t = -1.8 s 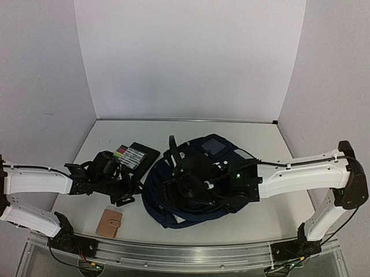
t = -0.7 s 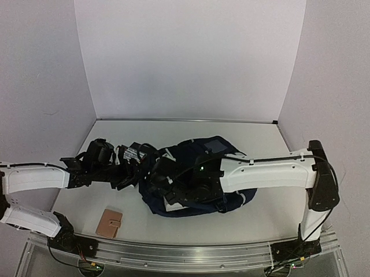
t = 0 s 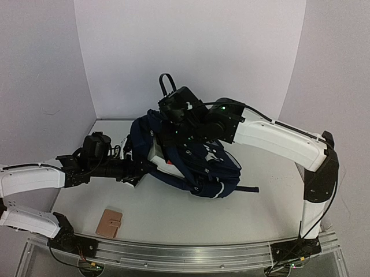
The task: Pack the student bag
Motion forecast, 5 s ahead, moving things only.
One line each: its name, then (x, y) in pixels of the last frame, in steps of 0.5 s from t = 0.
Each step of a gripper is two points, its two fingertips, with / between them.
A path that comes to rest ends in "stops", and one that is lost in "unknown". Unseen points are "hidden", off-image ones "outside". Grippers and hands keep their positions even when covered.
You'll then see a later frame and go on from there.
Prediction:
navy blue backpack: (186, 157) (187, 153) (192, 148) (197, 145) (198, 145) (197, 147) (200, 145) (203, 143) (209, 146) (211, 147) (212, 147)
left gripper: (156, 165)/(155, 168) (156, 157)/(155, 161) (161, 146)/(160, 150) (172, 131)/(171, 135) (180, 118)/(179, 122) (180, 119)/(179, 122) (184, 118)/(183, 121) (184, 120)/(183, 124) (184, 132)/(183, 136) (185, 135)/(184, 139) (187, 138)/(186, 141)
right gripper: (157, 134)/(160, 140) (169, 126)/(171, 132) (180, 119)/(182, 124) (185, 112)/(187, 117) (184, 109)/(186, 114) (185, 120)/(187, 125) (225, 90)/(225, 93) (187, 101)/(189, 105) (188, 98)/(189, 103) (190, 105)/(192, 109) (189, 105)/(191, 110)

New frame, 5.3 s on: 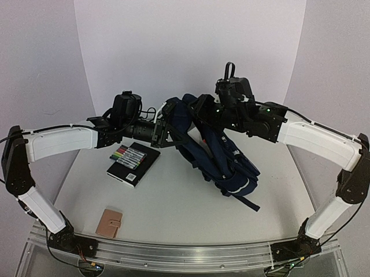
navy blue backpack: (212, 148) (213, 148) (214, 148) (219, 155) (222, 161) (225, 166) (228, 168) (225, 169) (213, 168) (203, 166) (193, 166)
left gripper: (188, 139)/(187, 143) (188, 141)/(187, 144) (188, 144)/(187, 147) (185, 152)/(184, 155) (183, 160)/(181, 165) (183, 168)/(180, 176) (181, 173)/(179, 179) (172, 166)/(171, 169) (162, 156)/(160, 160) (152, 152)/(151, 156) (142, 159)/(140, 164)
right gripper: (188, 104)/(190, 109) (187, 107)/(188, 111) (187, 112)/(188, 117) (194, 128)/(196, 133) (197, 146)/(198, 152) (195, 165)/(196, 175) (193, 179)/(196, 190) (194, 188)/(197, 201) (204, 197)/(205, 208) (216, 200)/(214, 210) (223, 187)/(223, 195)

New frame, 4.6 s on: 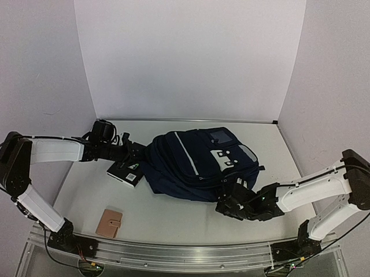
navy blue backpack: (201, 166) (191, 166) (185, 167) (185, 167) (186, 168) (187, 168) (187, 169) (191, 173) (193, 176) (195, 176) (196, 177)
left gripper: (150, 152)/(149, 156) (140, 160)/(138, 166) (132, 158)/(130, 170) (132, 155)/(129, 171) (136, 163)/(133, 175) (140, 171)/(138, 179) (141, 173)/(139, 179) (143, 174)/(142, 179) (144, 174)/(142, 179) (146, 176)/(145, 181) (146, 177)/(145, 182)
right gripper: (218, 200)/(216, 210) (225, 184)/(225, 191) (222, 176)/(225, 182) (216, 176)/(219, 182) (215, 177)/(218, 183) (215, 178)/(217, 183) (217, 178)/(220, 183) (212, 187)/(214, 195) (205, 193)/(209, 203) (204, 198)/(207, 205) (203, 200)/(206, 207)

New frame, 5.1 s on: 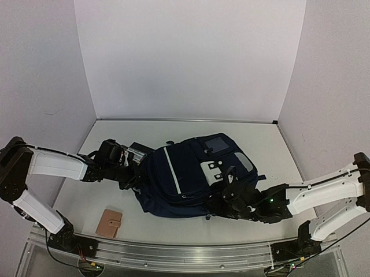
navy blue backpack: (196, 177) (196, 177) (196, 179) (194, 184) (199, 193) (199, 193) (199, 193) (199, 193) (198, 194) (198, 194) (200, 196)
left gripper: (146, 177)/(145, 182) (146, 177)/(145, 182) (146, 179)/(144, 184) (145, 181)/(143, 186) (142, 181)/(140, 186) (151, 203)/(149, 209) (161, 222)/(159, 230) (160, 220)/(159, 224) (158, 217)/(156, 221) (153, 211)/(152, 215) (146, 196)/(144, 199)
right gripper: (203, 200)/(206, 208) (206, 202)/(209, 212) (194, 206)/(197, 217) (162, 209)/(162, 225) (146, 205)/(151, 219) (158, 211)/(166, 224) (168, 215)/(176, 228) (167, 216)/(175, 229) (163, 217)/(172, 230) (161, 219)/(169, 232) (171, 219)/(178, 231)

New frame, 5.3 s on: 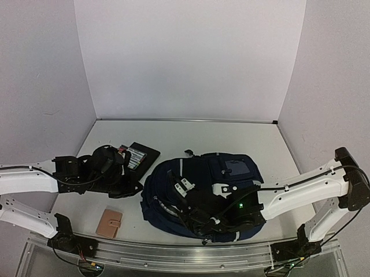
navy blue backpack: (203, 197) (209, 199) (213, 200) (213, 200) (214, 200) (214, 200) (214, 199) (213, 195) stops
left gripper: (143, 186)/(142, 189) (153, 193)/(152, 197) (160, 199)/(159, 202) (160, 200)/(159, 203) (159, 199)/(158, 202) (158, 199)/(157, 202) (157, 194)/(156, 197) (157, 181)/(156, 184) (161, 174)/(160, 176) stops
right gripper: (180, 217)/(186, 226) (184, 218)/(191, 227) (187, 218)/(194, 227) (188, 218)/(194, 227) (176, 212)/(183, 225) (161, 211)/(168, 227) (159, 214)/(164, 230) (177, 209)/(186, 225) (187, 207)/(194, 222) (164, 220)/(166, 236) (149, 229)/(149, 246)

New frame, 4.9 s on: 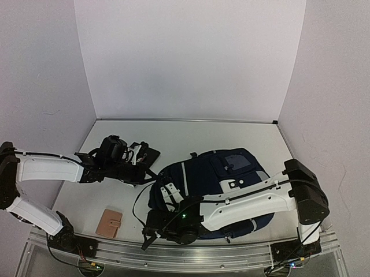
navy blue backpack: (212, 195) (212, 195) (212, 196) (212, 196) (214, 192) (217, 188) (217, 187) (217, 187) (217, 186) (216, 183) (215, 179)
pack of colored markers: (129, 157) (129, 157) (129, 157) (129, 157) (129, 157) (129, 157) (129, 157) (129, 157) (129, 154) (145, 154) (166, 156)
left gripper: (159, 177)/(158, 179) (168, 169)/(167, 171) (177, 162)/(175, 165) (185, 155)/(183, 160) (159, 150)/(154, 158) (124, 145)/(116, 156) (117, 150)/(110, 160) (119, 153)/(114, 160) (118, 148)/(116, 152) (132, 148)/(130, 151) (152, 150)/(151, 153)
right gripper: (144, 232)/(143, 249) (185, 210)/(188, 224) (204, 198)/(209, 212) (205, 197)/(210, 212) (208, 188)/(212, 202) (211, 177)/(215, 190) (212, 175)/(215, 188) (212, 173)/(215, 186) (212, 173)/(214, 186) (208, 166)/(211, 178) (204, 157)/(207, 167)

